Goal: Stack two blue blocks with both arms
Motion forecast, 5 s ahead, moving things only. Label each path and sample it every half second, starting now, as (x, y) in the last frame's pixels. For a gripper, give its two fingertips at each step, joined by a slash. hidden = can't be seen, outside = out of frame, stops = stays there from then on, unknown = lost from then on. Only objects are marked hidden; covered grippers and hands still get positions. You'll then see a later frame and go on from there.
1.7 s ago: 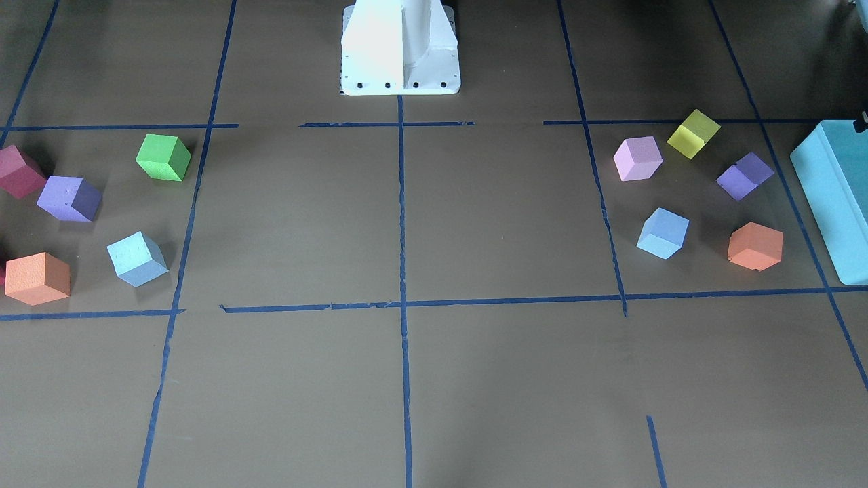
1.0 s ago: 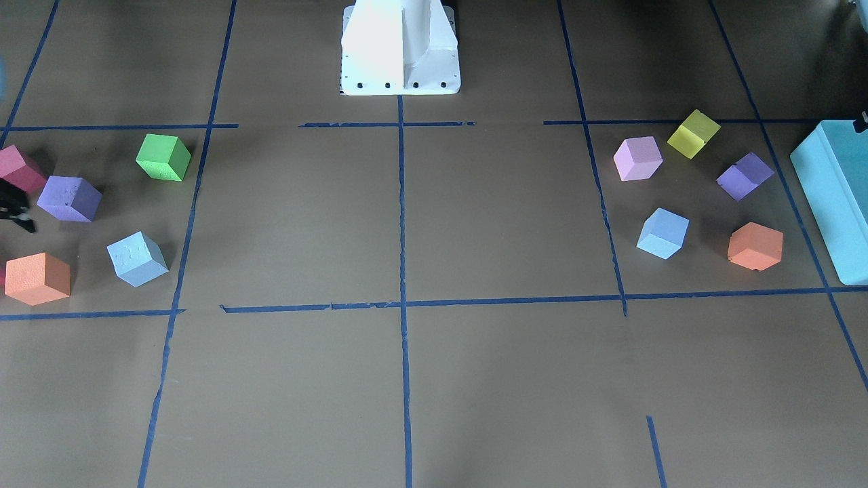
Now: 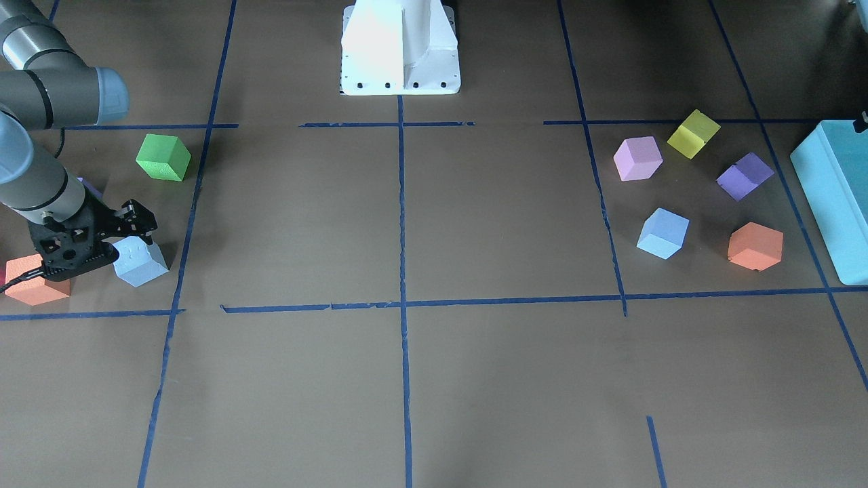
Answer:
light blue block: (137, 259) (137, 259) (160, 257) (230, 252) (300, 246) (340, 247) (374, 248) (407, 249) stops
robot's left gripper: outside/(859, 129) outside/(859, 129) outside/(859, 129) outside/(858, 129) outside/(858, 129) outside/(859, 129) outside/(858, 129) outside/(858, 129) outside/(860, 131) outside outside/(845, 164)
robot's right gripper: (149, 242)/(95, 262) (158, 251)/(110, 270) (162, 255)/(132, 268) (176, 250)/(145, 262) (304, 243)/(272, 248) (411, 246)/(382, 245) (430, 247)/(390, 246) (438, 244)/(388, 244) (382, 247)/(324, 248) (159, 272)/(91, 288) outside

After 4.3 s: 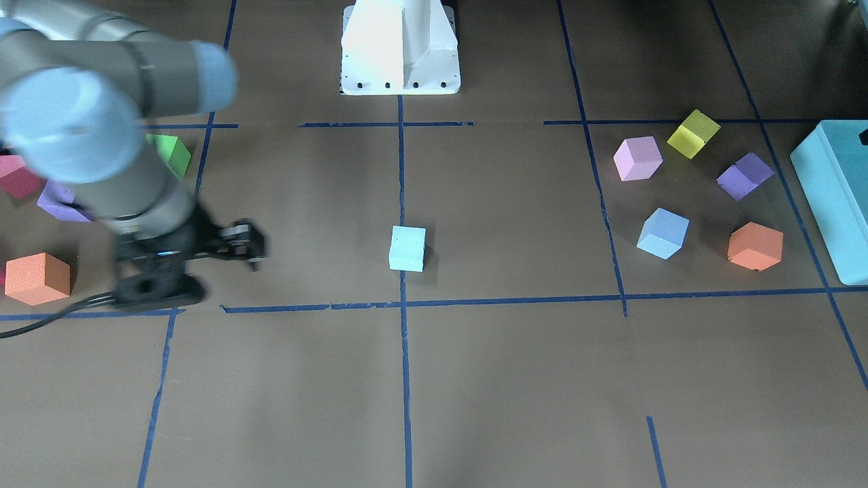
light blue block: (663, 233) (663, 233) (663, 233) (663, 233) (663, 233) (663, 233) (661, 232) (658, 232) (589, 239) (519, 247) (467, 247)
robot's left gripper: outside/(865, 142) outside/(862, 159) (839, 191)/(786, 176) (742, 218)/(693, 203) (706, 242)/(661, 224) (689, 239)/(645, 223) (677, 236)/(638, 222) (672, 236)/(638, 224) (652, 240)/(626, 231) (565, 248)/(537, 242) (451, 244)/(422, 241)
robot's right gripper: (249, 267)/(183, 277) outside outside outside stops

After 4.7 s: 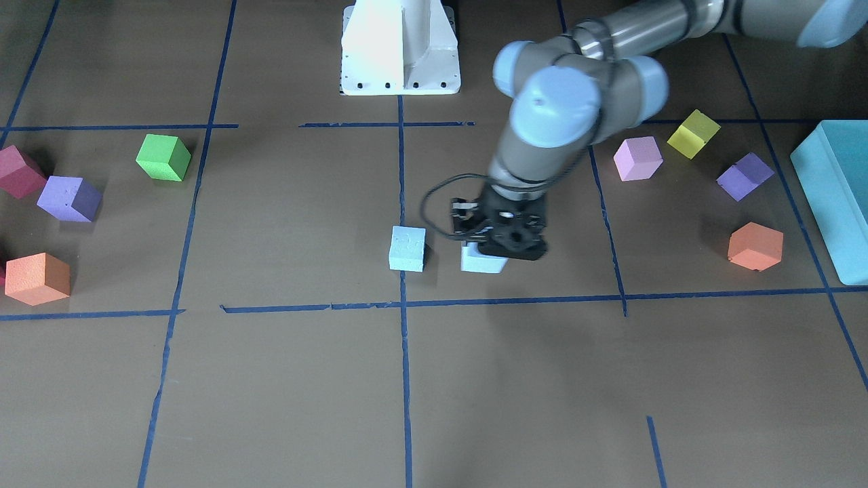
light blue block: (484, 251) (450, 243) (416, 235) (408, 233) stops
robot's left gripper: (500, 246)/(471, 242) (432, 237)/(403, 234) (422, 231)/(393, 228) (431, 228)/(382, 222) (463, 236)/(410, 230) (611, 249)/(557, 236) (816, 207)/(763, 195) outside/(843, 159) outside/(863, 150) stops

